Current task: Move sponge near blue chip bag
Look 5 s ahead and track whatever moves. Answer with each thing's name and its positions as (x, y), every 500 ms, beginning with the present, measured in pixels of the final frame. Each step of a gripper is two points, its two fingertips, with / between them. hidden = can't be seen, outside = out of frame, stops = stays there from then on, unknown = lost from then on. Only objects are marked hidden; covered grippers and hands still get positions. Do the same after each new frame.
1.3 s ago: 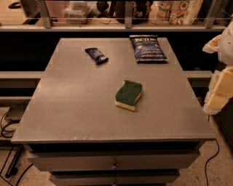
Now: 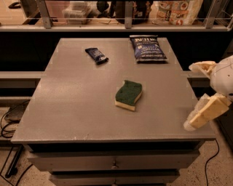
green and yellow sponge: (129, 95) (129, 95) (129, 95) (129, 95) (128, 95) (128, 95) (128, 95) (128, 89) (133, 81) (149, 75) (165, 72)
white robot gripper with yellow fingers: (190, 68)/(186, 128) (171, 73)/(167, 128) (166, 75)/(162, 128) (158, 76)/(151, 125) (150, 77)/(141, 123) (142, 79)/(132, 120) (133, 81)/(123, 118) (134, 77)/(122, 104) (139, 71)/(126, 93) (155, 66)/(141, 86) (172, 65)/(157, 81)

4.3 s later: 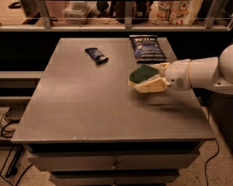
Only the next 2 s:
green and yellow sponge: (143, 76) (160, 73) (169, 70) (172, 69) (171, 70)
white robot gripper with yellow fingers: (150, 67)/(135, 88) (166, 66)/(152, 82) (175, 64)/(161, 79) (180, 62)/(164, 77) (184, 57)/(163, 77)

